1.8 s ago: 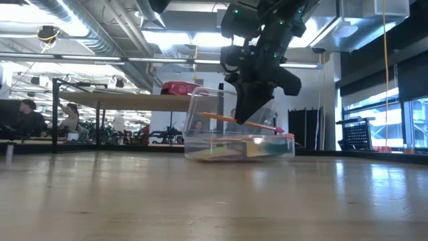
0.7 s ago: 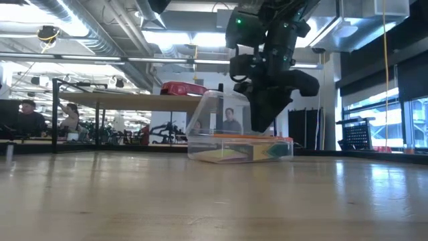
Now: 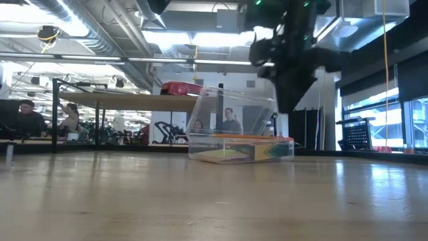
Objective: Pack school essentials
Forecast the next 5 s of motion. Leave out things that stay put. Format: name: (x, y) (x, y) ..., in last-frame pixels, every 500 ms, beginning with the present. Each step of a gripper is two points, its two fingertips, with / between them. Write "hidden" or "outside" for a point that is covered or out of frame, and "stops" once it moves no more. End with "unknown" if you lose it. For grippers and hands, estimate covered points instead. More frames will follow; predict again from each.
pencil with pink eraser: (251, 137) (251, 137) (251, 137) (244, 137) (239, 137) (236, 137) stops
pencil with orange eraser: (254, 139) (254, 139) (254, 139) (248, 138) (242, 136) (238, 136) stops
yellow and green crayon box: (261, 151) (261, 151) (261, 151) (259, 151) (257, 152) (255, 152) stops
pastel sticky notes: (220, 155) (220, 155) (220, 155) (215, 155) (207, 155) (202, 155) stops
robot's left gripper: outside outside outside outside outside outside outside outside outside (196, 13)/(195, 5) (190, 36)/(190, 31)
robot's right gripper: (286, 114)/(281, 114) (289, 121)/(288, 119) (287, 138)/(286, 136) (290, 142)/(289, 140) (295, 142)/(291, 141) (293, 131)/(288, 131) (257, 92)/(253, 94) (261, 111)/(255, 111) (242, 134)/(240, 131) (224, 112)/(224, 109) (221, 101)/(221, 97)

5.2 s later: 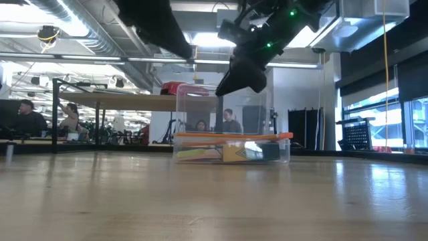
robot's left gripper: (190, 56)/(191, 53) (193, 101)/(193, 101) (193, 121)/(194, 124) (194, 130)/(195, 133) (202, 129)/(203, 132) (208, 130)/(208, 133) (209, 135)/(208, 138) (211, 135)/(211, 139) (214, 126)/(214, 129) (206, 83)/(206, 85) (205, 73)/(205, 72)

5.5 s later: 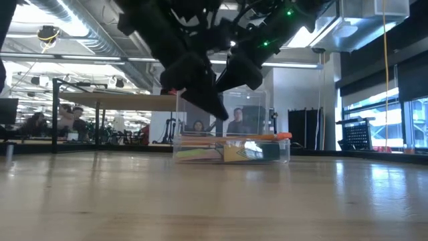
robot's left gripper: (228, 118)/(227, 119) (223, 125)/(223, 127) (216, 136)/(216, 139) (221, 134)/(221, 138) (223, 134)/(223, 138) (224, 137)/(224, 141) (224, 138)/(223, 141) (222, 138)/(223, 142) (220, 135)/(222, 138) (218, 133)/(221, 136) (214, 119)/(217, 121)

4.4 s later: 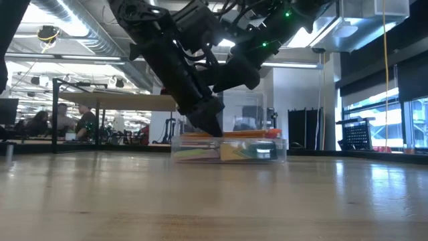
clear plastic pencil box: (227, 126) (227, 126) (227, 126) (229, 126) (231, 126) (235, 126) stops
pencil with pink eraser: (227, 136) (227, 136) (227, 136) (230, 136) (232, 136) (236, 136) stops
robot's left gripper: (219, 134)/(221, 136) (215, 122)/(218, 125) (218, 121)/(220, 124) (214, 124)/(216, 127) (209, 129)/(211, 132) (207, 133)/(207, 137) (210, 112)/(211, 115) (202, 104)/(203, 107) (201, 117)/(202, 120) (206, 131)/(206, 134) (207, 139)/(207, 141)
robot's right gripper: (213, 90)/(214, 87) (214, 91)/(214, 88) (214, 92)/(214, 89) (213, 85)/(214, 82) (214, 84)/(215, 82) (214, 84)/(215, 81) (217, 78)/(218, 76) (226, 85)/(224, 85) (235, 104)/(234, 102) stops

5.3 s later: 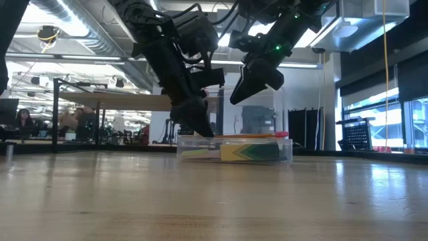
pencil with pink eraser: (238, 136) (234, 136) (230, 136) (228, 137) (228, 137) (228, 137) (228, 129) (229, 130) (231, 135) stops
yellow and green crayon box: (250, 152) (248, 152) (246, 152) (245, 152) (245, 152) (245, 152) (246, 137) (248, 134) (249, 143) (249, 149) (249, 149)
pastel sticky notes: (201, 154) (199, 154) (197, 154) (195, 155) (195, 155) (195, 155) (198, 144) (200, 142) (200, 148) (200, 153) (200, 153)
robot's left gripper: (213, 138)/(213, 140) (216, 131)/(217, 134) (220, 130)/(221, 133) (217, 111)/(218, 114) (188, 92)/(189, 93) (173, 97)/(174, 98) (169, 96)/(170, 96) (169, 94)/(169, 95) (170, 94)/(170, 94) (188, 98)/(188, 100) (195, 117)/(196, 119)
robot's right gripper: (232, 102)/(231, 100) (232, 102)/(231, 100) (232, 102)/(231, 100) (233, 103)/(232, 101) (235, 104)/(233, 102) (235, 101)/(232, 101) (228, 118)/(228, 116) (229, 120)/(229, 118) (230, 109)/(229, 107) (231, 98)/(231, 96) (232, 99)/(232, 97)

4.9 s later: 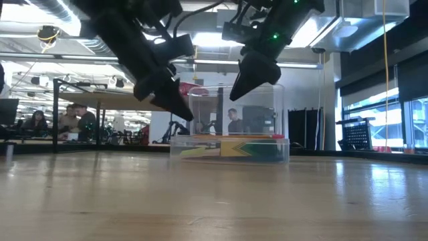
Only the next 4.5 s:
pencil with pink eraser: (233, 137) (233, 137) (229, 136) (226, 136) stops
robot's left gripper: (192, 118)/(192, 120) (193, 129)/(193, 131) (190, 135)/(190, 137) (190, 137)/(188, 139) (189, 137)/(187, 140) (188, 138)/(186, 141) (183, 125)/(180, 126) (185, 67)/(184, 66) (156, 96)/(155, 96) (155, 128)/(154, 130)
robot's right gripper: (232, 99)/(232, 97) (233, 100)/(233, 97) (234, 100)/(234, 98) (237, 103)/(236, 102) (262, 128)/(258, 128) (262, 126)/(259, 125) (257, 96)/(254, 97) (234, 54)/(234, 55) (234, 72)/(234, 72) (232, 72)/(232, 71)

